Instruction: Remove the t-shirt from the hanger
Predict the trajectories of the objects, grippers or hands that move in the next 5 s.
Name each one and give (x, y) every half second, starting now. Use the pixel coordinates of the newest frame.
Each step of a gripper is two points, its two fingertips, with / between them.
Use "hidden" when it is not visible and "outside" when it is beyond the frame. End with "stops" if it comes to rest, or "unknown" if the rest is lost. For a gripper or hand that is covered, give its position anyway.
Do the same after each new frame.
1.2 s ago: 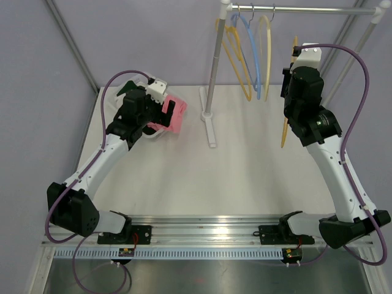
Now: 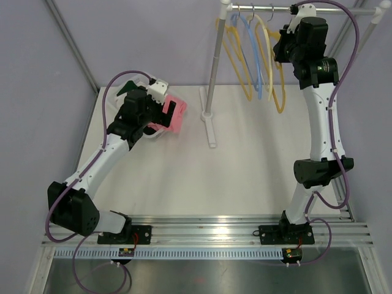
yellow plastic hanger: (273, 65) (274, 52) (265, 49) (264, 49) (266, 57) (269, 61) (275, 62) (271, 57) stops
cream plastic hanger: (262, 55) (263, 55) (264, 54) (263, 53) (260, 54) (263, 56) (263, 56) (260, 56) (258, 54) (259, 53) (254, 52)
robot's left gripper: (152, 103)/(172, 113) (152, 103)/(172, 112) (152, 103)/(172, 112) (153, 104)/(173, 114) (153, 104)/(173, 114) (153, 105)/(173, 115) (154, 105)/(174, 115) (153, 103)/(173, 114) (137, 103)/(161, 112) (126, 133)/(150, 141) (123, 144)/(146, 151)
robot's right gripper: (277, 49)/(277, 49) (279, 33)/(279, 33) (271, 31)/(271, 31) (271, 30)/(271, 30) (269, 40)/(269, 40) (267, 48)/(269, 48) (271, 54)/(280, 55) (273, 56)/(296, 57) (277, 75)/(302, 75) (267, 129)/(287, 125) (259, 137)/(277, 132)

